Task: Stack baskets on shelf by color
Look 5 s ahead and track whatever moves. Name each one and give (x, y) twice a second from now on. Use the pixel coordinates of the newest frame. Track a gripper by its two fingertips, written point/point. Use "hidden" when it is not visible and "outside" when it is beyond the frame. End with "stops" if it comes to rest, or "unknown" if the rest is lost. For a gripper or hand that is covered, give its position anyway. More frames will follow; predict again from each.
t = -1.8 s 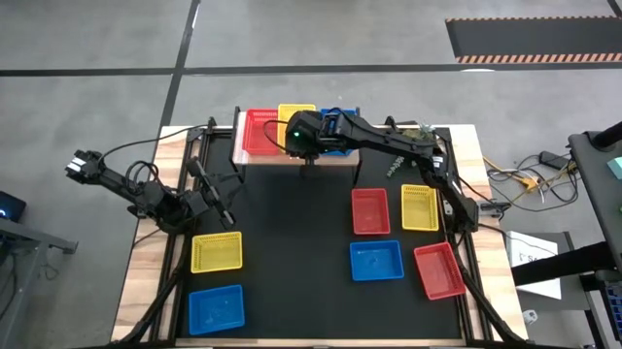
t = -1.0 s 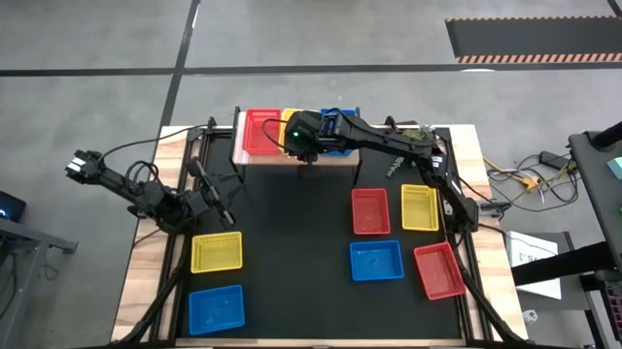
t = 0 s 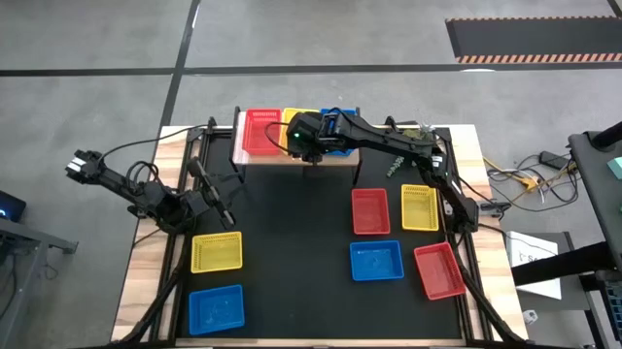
left gripper: (240, 174)/(244, 183) (240, 174)/(244, 183) (240, 174)/(244, 183) (240, 174)/(244, 183) (240, 174)/(244, 183) (245, 176)/(248, 185) (256, 183)/(259, 189) (267, 189)/(269, 194) (284, 205)/(287, 213) (295, 224)/(295, 231) (273, 234)/(274, 240)
right gripper: (312, 137)/(321, 137) (311, 136)/(320, 136) (303, 136)/(311, 136) (295, 137)/(303, 137) (297, 136)/(305, 136) (301, 149)/(308, 147) (303, 184)/(309, 178) (306, 219)/(310, 209) (315, 222)/(317, 216) (350, 209)/(350, 202) (354, 208)/(354, 202)

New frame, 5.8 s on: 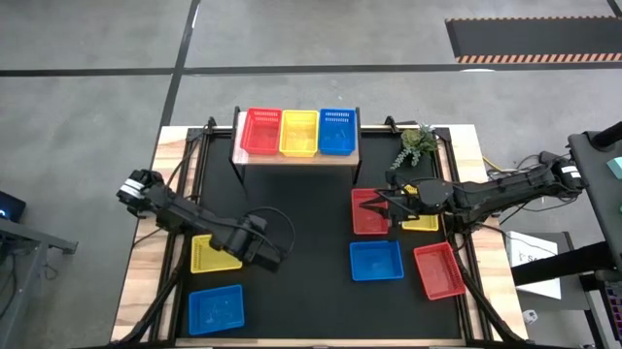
yellow plastic basket: (217, 252) (217, 252) (217, 252) (217, 252) (220, 244) (256, 225) (283, 186) (297, 135) (300, 124) stops
left gripper: (236, 250)/(239, 256) (233, 250)/(236, 256) (229, 251)/(232, 255) (225, 251)/(228, 255) (230, 247)/(232, 250) (257, 234)/(260, 236) (277, 196)/(280, 197) (287, 144)/(290, 145) (285, 131)/(288, 131) stops

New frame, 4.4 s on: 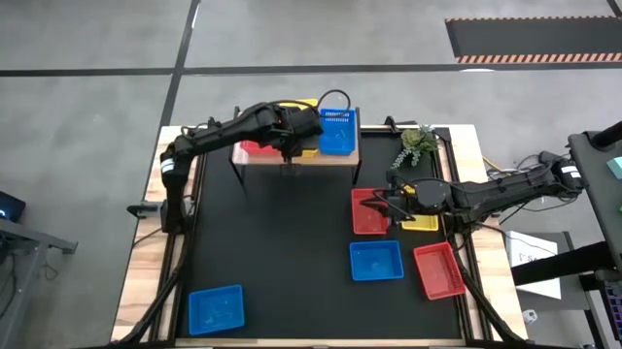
left gripper: (283, 131)/(286, 131) (283, 131)/(286, 131) (283, 131)/(286, 131) (280, 130)/(290, 130) (288, 140)/(298, 143) (298, 171)/(305, 177) (296, 201)/(298, 209) (292, 229)/(291, 238) (287, 242)/(286, 251) stops
right gripper: (360, 204)/(360, 201) (360, 202)/(360, 199) (360, 202)/(360, 199) (360, 202)/(360, 199) (360, 202)/(360, 199) (360, 202)/(360, 199) (360, 202)/(360, 199) (361, 203)/(361, 200) (361, 210)/(361, 205) (364, 225)/(364, 217) (369, 236)/(371, 227)

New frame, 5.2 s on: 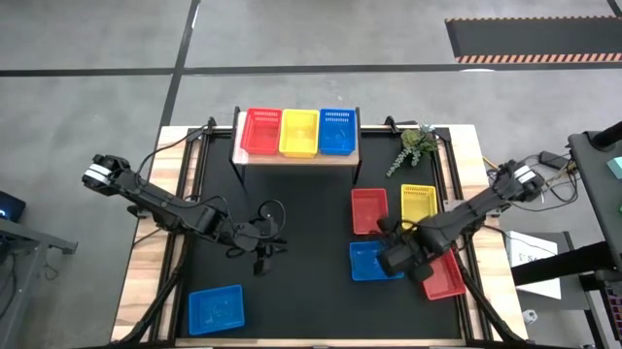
blue plastic basket: (376, 261) (376, 261) (376, 261) (372, 261) (359, 264) (337, 242) (335, 192) (342, 140) (349, 113) (348, 110) (341, 117)
left gripper: (288, 241)/(288, 250) (289, 241)/(288, 250) (289, 241)/(288, 250) (290, 240)/(290, 249) (294, 236)/(294, 244) (287, 220)/(287, 225) (265, 193)/(266, 198) (261, 192)/(262, 197) (261, 192)/(262, 197) (261, 191)/(262, 199) (260, 190)/(262, 204)
right gripper: (370, 240)/(374, 231) (383, 270)/(387, 261) (382, 277)/(385, 267) (376, 280)/(378, 273) (363, 281)/(365, 276) (344, 258)/(346, 256) (341, 205)/(344, 204) (345, 151)/(348, 151) (352, 125)/(355, 125) (353, 123)/(356, 123) (348, 129)/(351, 129)

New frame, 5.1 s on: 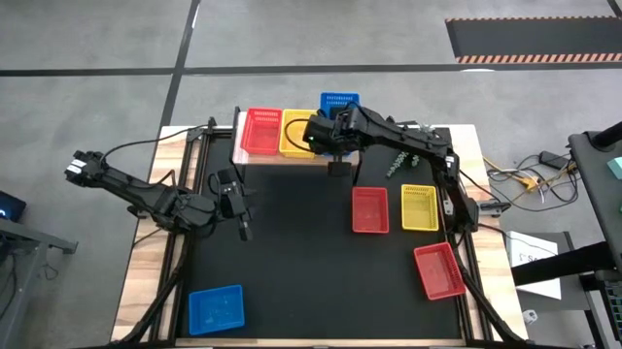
blue plastic basket: (339, 118) (337, 119) (337, 122) (337, 124) (337, 128) stops
left gripper: (259, 190)/(262, 205) (259, 190)/(262, 205) (259, 190)/(262, 205) (259, 190)/(262, 205) (259, 190)/(262, 205) (259, 190)/(262, 205) (259, 190)/(262, 205) (259, 190)/(262, 205) (263, 192)/(266, 206) (269, 196)/(272, 209) (281, 207)/(282, 220)
right gripper: (347, 130)/(350, 130) (346, 131)/(349, 131) (345, 133)/(348, 133) (345, 134)/(348, 134) (343, 134)/(350, 134) (343, 131)/(353, 131) (338, 148)/(347, 145) (330, 192)/(337, 185) (333, 218)/(336, 206) (344, 226)/(343, 208) (352, 231)/(349, 209)

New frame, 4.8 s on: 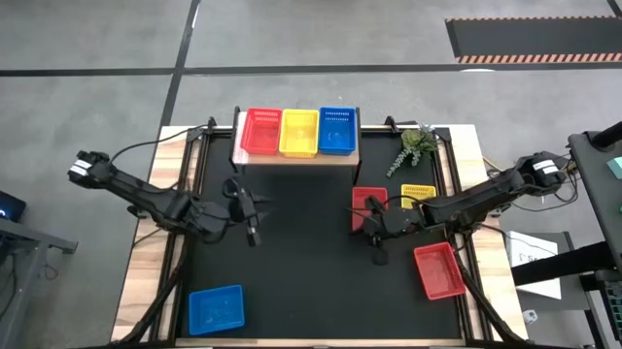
left gripper: (273, 199)/(275, 211) (289, 216)/(289, 228) (295, 222)/(294, 234) (303, 225)/(301, 238) (320, 234)/(319, 245) (338, 243)/(336, 252) (355, 246)/(354, 256) (367, 238)/(366, 250) (369, 228)/(369, 239) (367, 224)/(368, 233) (365, 224)/(366, 229)
right gripper: (350, 231)/(347, 209) (353, 232)/(350, 208) (353, 232)/(350, 207) (356, 231)/(353, 207) (362, 230)/(361, 210) (369, 229)/(369, 214) (375, 226)/(375, 215) (380, 222)/(380, 213) stops

